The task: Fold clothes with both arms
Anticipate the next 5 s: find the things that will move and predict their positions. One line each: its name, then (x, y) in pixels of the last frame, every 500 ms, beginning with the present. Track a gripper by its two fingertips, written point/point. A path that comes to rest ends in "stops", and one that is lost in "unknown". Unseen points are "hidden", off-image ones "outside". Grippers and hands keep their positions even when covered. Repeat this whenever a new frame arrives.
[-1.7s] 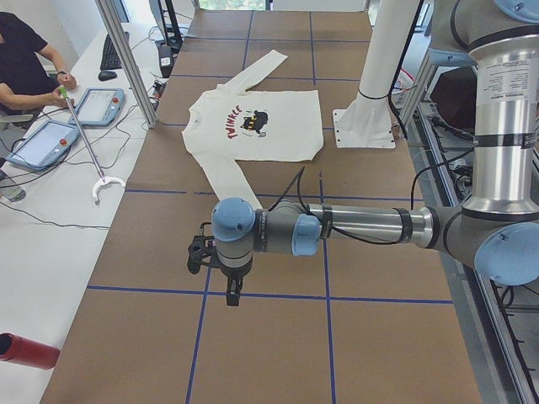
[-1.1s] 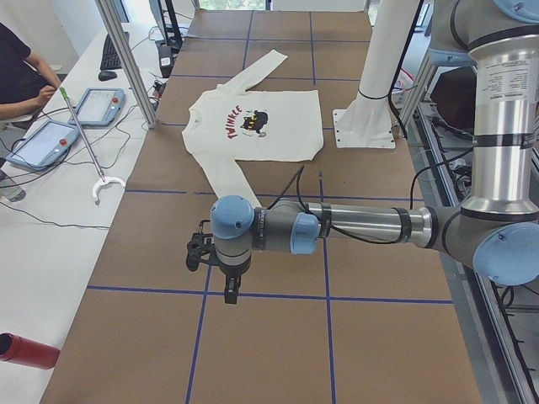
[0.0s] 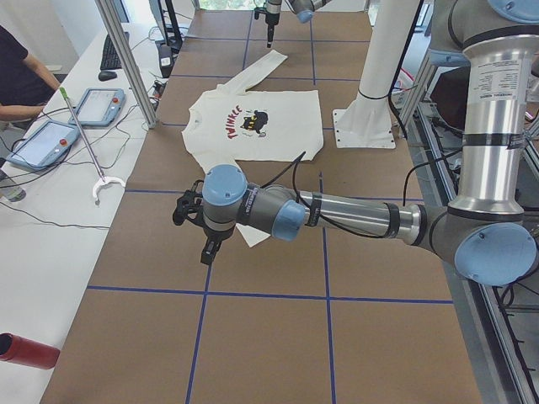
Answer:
robot's right gripper: (269, 47)/(269, 40) (274, 54)/(274, 46) (276, 56)/(277, 48) (277, 57)/(278, 49) (278, 57)/(279, 50) (279, 58)/(279, 52) (279, 57)/(279, 55) (277, 56)/(277, 56) (258, 62)/(258, 61) (229, 68)/(229, 68) (201, 81)/(201, 81)

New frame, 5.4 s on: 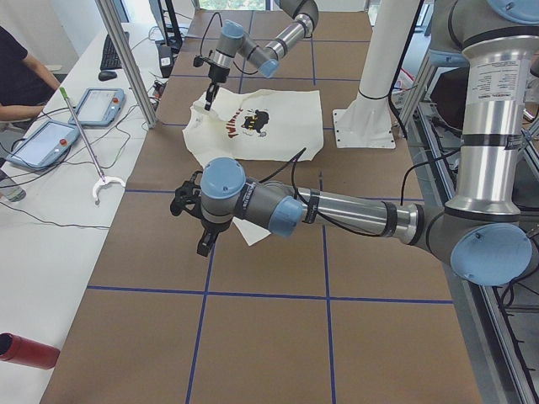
robot's left gripper: (206, 249)/(220, 222) (206, 250)/(220, 223) (206, 253)/(220, 226) (207, 245)/(217, 219) (229, 233)/(231, 208) (261, 227)/(256, 206) (264, 240)/(258, 220) (260, 245)/(254, 225) stops
robot's right gripper: (207, 110)/(207, 110) (212, 118)/(212, 118) (206, 119)/(208, 117) (209, 119)/(214, 114) (216, 93)/(221, 85) (232, 57)/(233, 48) (242, 43)/(242, 34) stops

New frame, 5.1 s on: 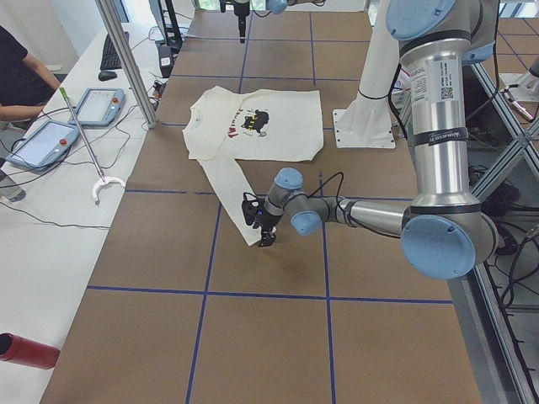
robot's left gripper: (260, 246)/(255, 229) (261, 246)/(256, 229) (260, 243)/(257, 231) (258, 237)/(258, 235) (258, 237)/(257, 235) (261, 244)/(256, 228) (263, 246)/(257, 228) (263, 244)/(258, 230) (261, 239)/(259, 233) (259, 226)/(259, 225) (256, 196)/(255, 195)

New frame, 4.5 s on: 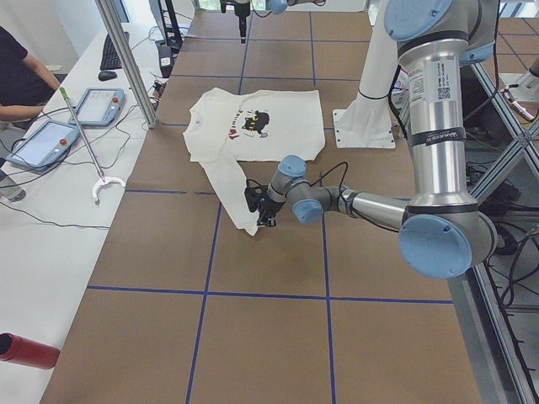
cream long-sleeve printed shirt: (248, 137) (248, 135) (248, 134) (250, 129) (251, 125) stops
robot's left gripper: (259, 224)/(259, 224) (255, 193)/(255, 192) (238, 144)/(238, 143) (223, 95)/(223, 94) (223, 76)/(222, 75) (231, 80)/(230, 79) (244, 81)/(239, 68) (248, 92)/(245, 75) (261, 120)/(261, 103) (277, 129)/(279, 110) (280, 131)/(281, 112)
robot's right gripper: (244, 43)/(243, 34) (249, 43)/(249, 34) (258, 40)/(257, 31) (262, 38)/(261, 30) (262, 38)/(262, 30) (261, 39)/(261, 30) (260, 39)/(260, 30) (261, 41)/(261, 33) (275, 59)/(277, 51) (306, 87)/(308, 78) (314, 94)/(315, 86)

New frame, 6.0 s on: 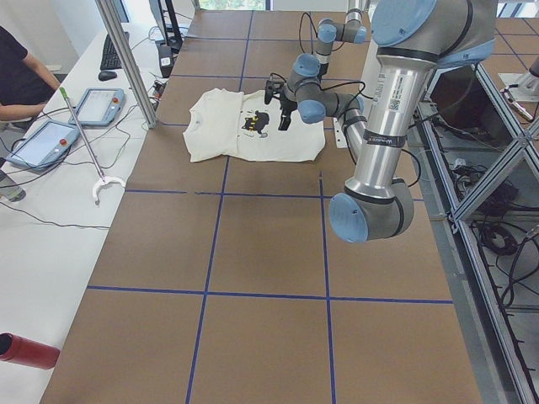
robot's left gripper: (280, 130)/(282, 111) (280, 129)/(282, 110) (280, 129)/(282, 110) (280, 130)/(282, 112) (301, 141)/(298, 123) (319, 152)/(314, 137) (318, 159)/(312, 145) (314, 161)/(309, 149) (313, 161)/(308, 150) (313, 162)/(309, 152) (313, 161)/(310, 155)
robot's right gripper: (314, 97)/(316, 88) (316, 96)/(316, 92) (317, 95)/(317, 93) (316, 93)/(316, 93) (312, 89)/(312, 89) (310, 88)/(310, 87) stops

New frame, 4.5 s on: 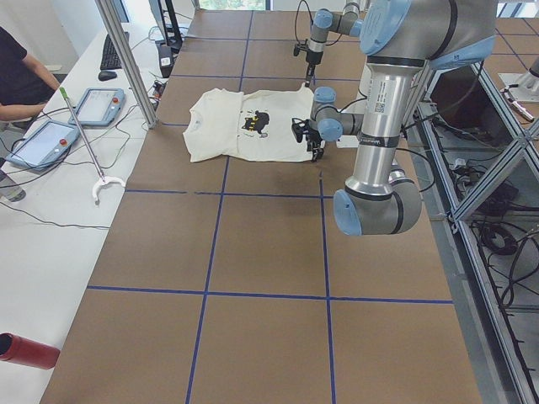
cream long-sleeve printed shirt: (253, 126) (253, 126) (253, 125) (254, 125) (257, 126) (260, 126) (262, 127) (249, 129) (246, 130) (243, 130) (241, 131)
robot's left gripper: (313, 162)/(309, 152) (313, 161)/(311, 155) (312, 156)/(312, 155) (316, 145)/(315, 145) (327, 134)/(327, 134) (335, 128)/(335, 128) (313, 131)/(312, 130) (274, 131)/(274, 131) (245, 142)/(244, 142) (232, 151)/(232, 150) (230, 145)/(230, 145)
robot's right gripper: (307, 87)/(307, 87) (306, 87)/(306, 86) (306, 86)/(306, 86) (308, 83)/(308, 82) (319, 72)/(319, 72) (324, 69)/(324, 69) (296, 67)/(296, 66) (261, 63)/(261, 63) (243, 66)/(243, 65) (237, 67)/(237, 67) (233, 72)/(233, 72)

